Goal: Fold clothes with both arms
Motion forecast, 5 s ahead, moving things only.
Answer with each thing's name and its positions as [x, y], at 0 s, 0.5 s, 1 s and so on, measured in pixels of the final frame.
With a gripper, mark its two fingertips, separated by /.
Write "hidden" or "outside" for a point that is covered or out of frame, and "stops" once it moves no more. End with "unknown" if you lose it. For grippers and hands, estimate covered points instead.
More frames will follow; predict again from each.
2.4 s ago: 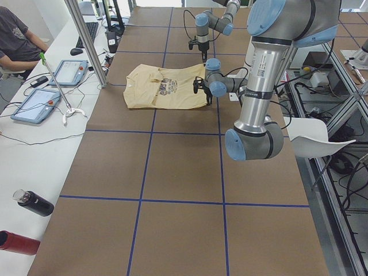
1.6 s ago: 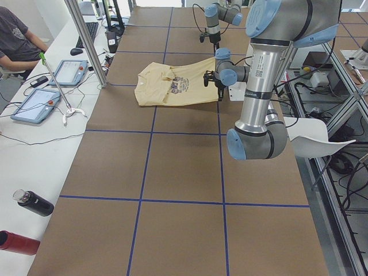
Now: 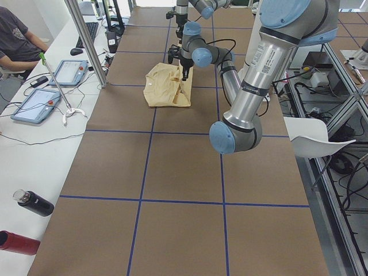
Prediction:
robot's left gripper: [184, 81]/[184, 80] [170, 83]/[170, 83] [160, 85]/[160, 84] [152, 95]/[152, 94] [149, 100]/[149, 99] [148, 99]/[148, 99] [150, 99]/[150, 99] [150, 98]/[151, 92] [147, 96]/[149, 84] [149, 92]/[150, 80] [149, 91]/[151, 79]
robot's right gripper: [181, 44]/[182, 44] [169, 41]/[170, 41] [159, 48]/[159, 47] [155, 52]/[155, 52] [153, 58]/[153, 58] [154, 61]/[154, 61] [155, 63]/[155, 63] [153, 63]/[156, 61] [155, 59]/[160, 56] [169, 63]/[174, 60] [177, 70]/[182, 65]

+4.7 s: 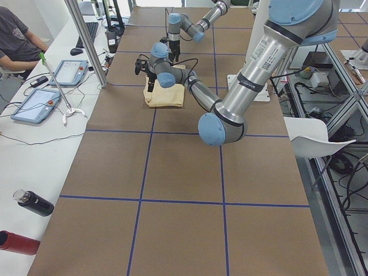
yellow T-shirt: [165, 86] [165, 86] [165, 86] [166, 86] [171, 87] [182, 87] [192, 87] stops
robot's left gripper: [149, 91]/[151, 79] [149, 91]/[151, 78] [149, 91]/[151, 79] [149, 91]/[151, 79] [149, 91]/[151, 79] [149, 91]/[151, 79] [149, 92]/[151, 79] [156, 98]/[158, 85] [169, 107]/[170, 97] [175, 111]/[176, 101] [177, 111]/[178, 103]
robot's right gripper: [173, 67]/[178, 62] [178, 70]/[182, 65] [181, 70]/[183, 67] [183, 69]/[183, 69] [195, 69]/[195, 69] [215, 75]/[215, 75] [225, 79]/[226, 78] [201, 72]/[205, 67] [185, 63]/[190, 60] stops

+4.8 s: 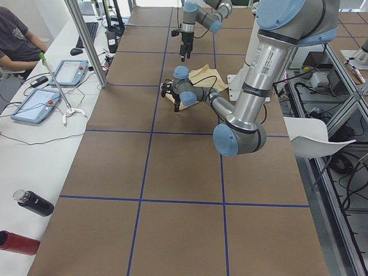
yellow T-shirt: [194, 87] [194, 87] [194, 87] [194, 86] [194, 86] [192, 85] [188, 85] [182, 87] [176, 89] [173, 90] [173, 90]
robot's left gripper: [176, 111]/[177, 103] [179, 111]/[180, 103] [181, 109]/[182, 103] [182, 105]/[182, 105] [182, 105]/[182, 105] [172, 101]/[173, 101] [162, 92]/[162, 92] [152, 89]/[152, 89] [143, 95]/[143, 94] [135, 98]/[136, 93] [138, 95]/[141, 83]
robot's right gripper: [183, 62]/[188, 59] [183, 62]/[188, 59] [183, 61]/[188, 58] [183, 61]/[188, 58] [183, 61]/[188, 58] [182, 61]/[187, 58] [182, 61]/[187, 58] [181, 61]/[187, 58] [181, 61]/[186, 58] [182, 62]/[187, 58] [189, 69]/[191, 64]

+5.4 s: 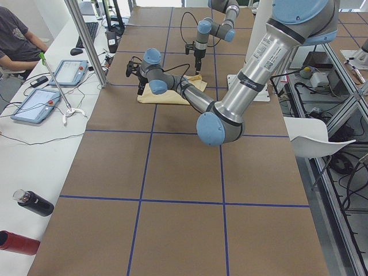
robot's right gripper: [197, 75]/[196, 68] [200, 78]/[199, 73] [199, 78]/[198, 75] [199, 77]/[198, 75] [199, 76]/[199, 76] [198, 75]/[198, 74] [199, 74]/[199, 74] [201, 75]/[200, 75] [197, 74]/[196, 69] [190, 73]/[189, 65] [187, 77]/[185, 69]

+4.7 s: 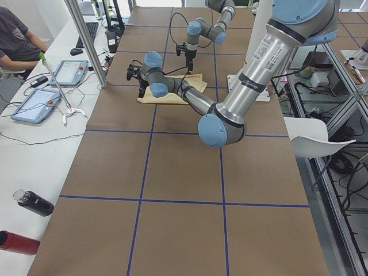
robot's right gripper: [189, 74]/[187, 67] [187, 77]/[185, 69] [187, 77]/[185, 69] [186, 77]/[184, 69] [184, 75]/[183, 66] [182, 72]/[180, 64] [178, 71]/[176, 63] [177, 75]/[175, 67] stops

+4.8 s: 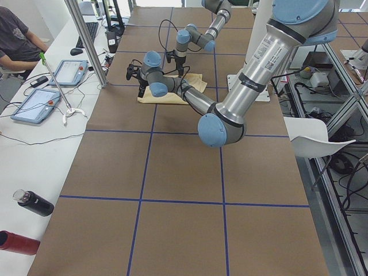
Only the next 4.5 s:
robot's right gripper: [180, 78]/[177, 69] [177, 73]/[175, 66] [173, 68]/[171, 60] [163, 70]/[161, 62] [155, 76]/[153, 68] [154, 80]/[153, 71] [151, 80]/[149, 71] [148, 76]/[147, 67] [145, 68]/[143, 60] [146, 69]/[144, 61]

